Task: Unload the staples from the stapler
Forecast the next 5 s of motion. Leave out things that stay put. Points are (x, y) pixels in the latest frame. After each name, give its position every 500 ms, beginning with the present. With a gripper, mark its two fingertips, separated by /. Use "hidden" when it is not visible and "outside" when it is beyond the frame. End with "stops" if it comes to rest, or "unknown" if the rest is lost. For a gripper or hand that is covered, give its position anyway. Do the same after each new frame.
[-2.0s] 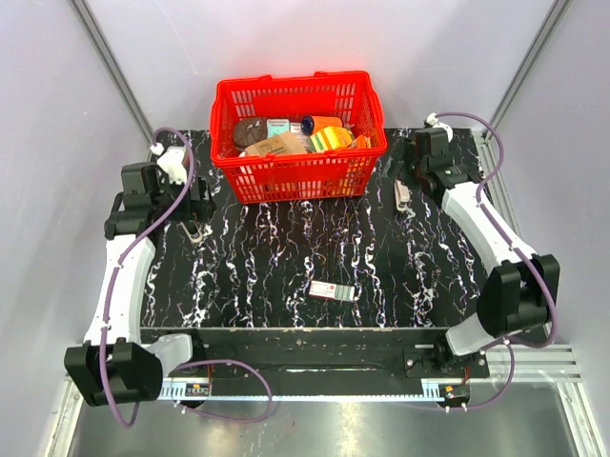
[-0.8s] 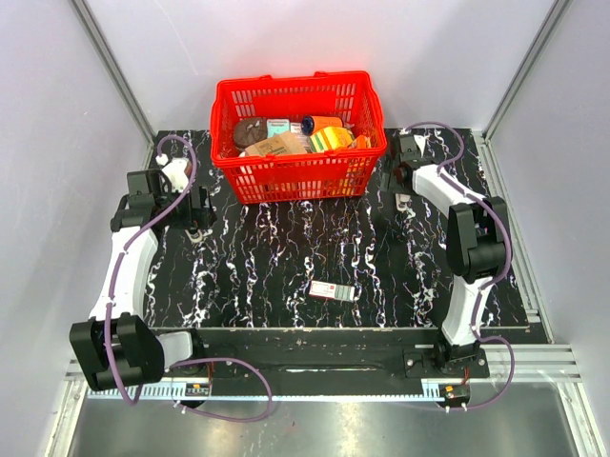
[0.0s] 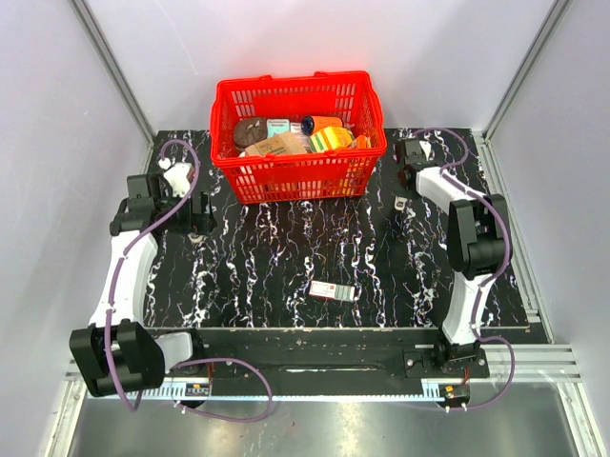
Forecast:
small white stapler: (401, 195) (391, 201) (313, 245) (245, 248) (232, 245) (232, 247) (230, 246) (229, 246) (232, 246) stops
left gripper: (213, 228)/(194, 232) (211, 236)/(193, 240) (218, 257)/(199, 265) (218, 278)/(198, 291) (221, 270)/(201, 283) (223, 269)/(202, 281) (221, 270)/(201, 281) (218, 265)/(198, 276) (215, 256)/(199, 269) (216, 248)/(204, 257) (220, 246)/(211, 255)
right gripper: (397, 192)/(409, 193) (394, 199)/(397, 209) (319, 242)/(318, 254) (249, 244)/(249, 255) (242, 242)/(241, 255) (242, 245)/(240, 257) (241, 245)/(238, 256) (240, 245)/(237, 257) (242, 250)/(238, 262) (245, 255)/(242, 266) (251, 255)/(251, 267)

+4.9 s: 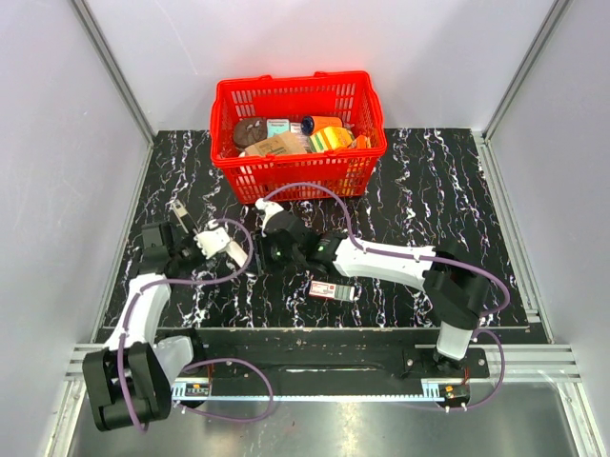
small white stapler: (234, 251) (236, 245) (235, 236) (237, 248) (226, 275) (222, 284) stops
left gripper: (217, 246)/(209, 255) (227, 246)/(218, 256) (224, 249)/(210, 261) (200, 234)/(180, 247) (194, 232)/(175, 245) (185, 230)/(166, 242) (175, 227)/(150, 206) (161, 230)/(131, 205) (194, 227)/(173, 203) (200, 224)/(183, 217) (199, 219)/(185, 224)
right gripper: (252, 258)/(252, 269) (250, 247)/(250, 259) (243, 239)/(245, 253) (237, 248)/(246, 264) (221, 270)/(236, 282) (211, 278)/(237, 283) (202, 270)/(229, 272) (195, 213)/(214, 229) (214, 228)/(232, 246) (237, 235)/(254, 251) (253, 237)/(270, 253)

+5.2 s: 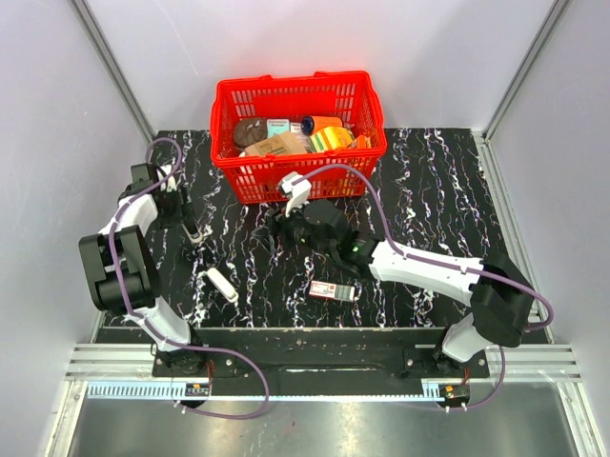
beige and black stapler: (188, 222) (201, 219) (222, 226) (243, 234) (264, 238) (269, 245) stops
left gripper: (193, 215)/(181, 220) (207, 219)/(195, 222) (225, 227)/(213, 228) (244, 235)/(233, 235) (265, 238)/(253, 239) (270, 240)/(256, 242) (242, 239)/(222, 243) (201, 242)/(180, 250) (185, 252)/(170, 259) (191, 245)/(173, 254) (213, 247)/(195, 256)
right gripper: (254, 234)/(273, 252) (258, 236)/(277, 253) (271, 232)/(288, 252) (286, 229)/(300, 251) (301, 231)/(311, 253) (299, 238)/(304, 259) (267, 246)/(283, 259) (249, 251)/(275, 254) (256, 251)/(278, 252) (261, 251)/(280, 251) (267, 251)/(280, 254)

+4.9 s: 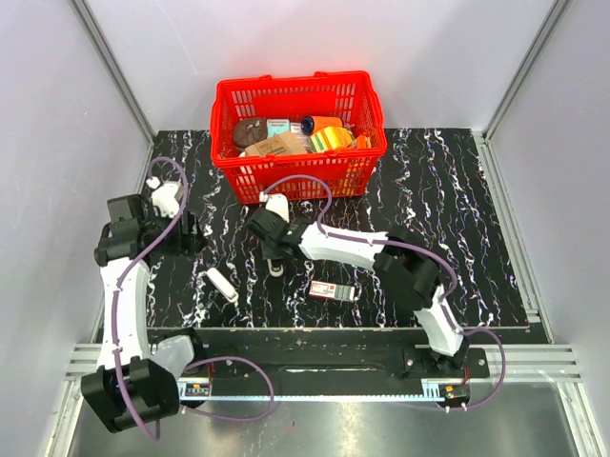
beige and black stapler: (273, 250) (269, 231) (265, 228) (266, 227) (268, 223) (272, 223) (286, 230) (290, 239) (295, 249) stops
left gripper: (206, 245)/(189, 254) (244, 258)/(223, 264) (259, 264)/(236, 266) (264, 262)/(238, 265) (263, 256)/(239, 259) (262, 246)/(243, 251) (273, 233)/(262, 242) (273, 231)/(266, 243) (271, 234)/(264, 244) (268, 231)/(260, 243) (268, 230)/(259, 243)
right gripper: (266, 255)/(281, 255) (270, 231)/(275, 248) (266, 229)/(270, 247) (268, 229)/(272, 247) (271, 229)/(275, 247) (281, 234)/(286, 251) (300, 249)/(307, 263) (311, 255)/(317, 270) (319, 264)/(327, 281) (326, 269)/(334, 285) (326, 270)/(334, 286)

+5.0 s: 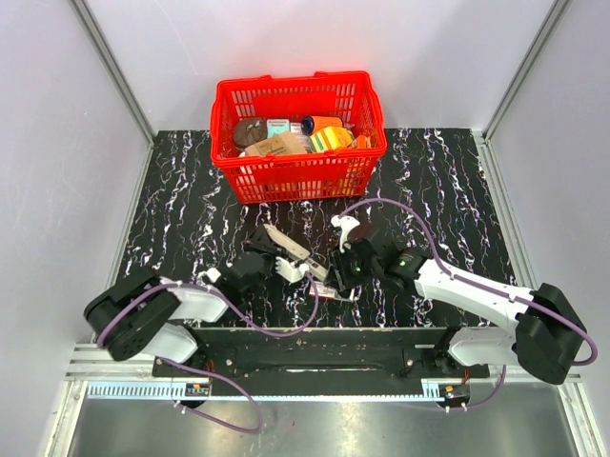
beige and black stapler: (295, 251) (296, 230) (297, 236) (297, 252) (304, 254) (297, 257) (296, 250) (289, 239) (286, 236) (282, 233) (279, 230)
left gripper: (268, 229)/(259, 243) (281, 216)/(274, 231) (286, 223)/(279, 237) (277, 235)/(271, 247) (289, 241)/(284, 255) (296, 249)/(288, 263) (296, 242)/(286, 255) (290, 233)/(281, 243) (286, 231)/(277, 242) (281, 228)/(272, 239) (277, 226)/(268, 237)
right gripper: (326, 270)/(334, 286) (315, 249)/(319, 267) (316, 253)/(320, 272) (321, 263)/(332, 278) (321, 248)/(335, 263) (319, 238)/(338, 255) (316, 253)/(336, 266) (301, 263)/(323, 278) (292, 249)/(296, 270) (286, 247)/(288, 262) (282, 248)/(284, 257)

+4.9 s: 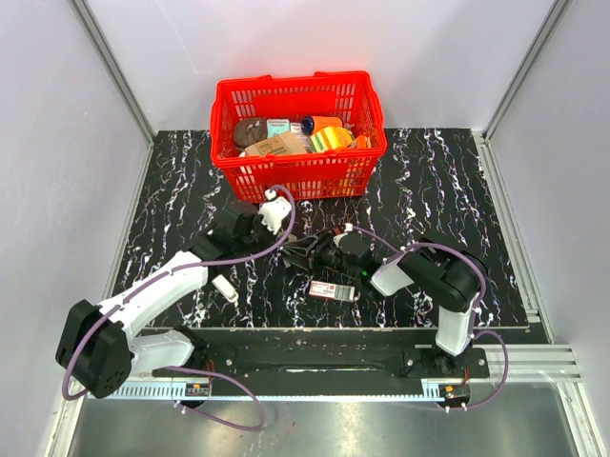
beige and black stapler: (279, 230) (283, 226) (288, 219) (290, 224) (286, 257) (279, 259) (279, 259) (277, 257) (274, 252) (277, 247) (296, 243)
left gripper: (277, 226)/(268, 237) (274, 226)/(265, 237) (269, 226)/(261, 238) (263, 230)/(254, 242) (252, 238)/(240, 247) (249, 236)/(237, 246) (232, 231)/(219, 244) (229, 233)/(214, 247) stops
right gripper: (281, 248)/(283, 257) (287, 245)/(292, 254) (297, 242)/(308, 251) (311, 247)/(326, 256) (315, 244)/(330, 252) (305, 250)/(321, 261) (267, 256)/(284, 280) (273, 256)/(289, 271) (273, 249)/(286, 265) (278, 245)/(289, 258) (300, 245)/(307, 253)

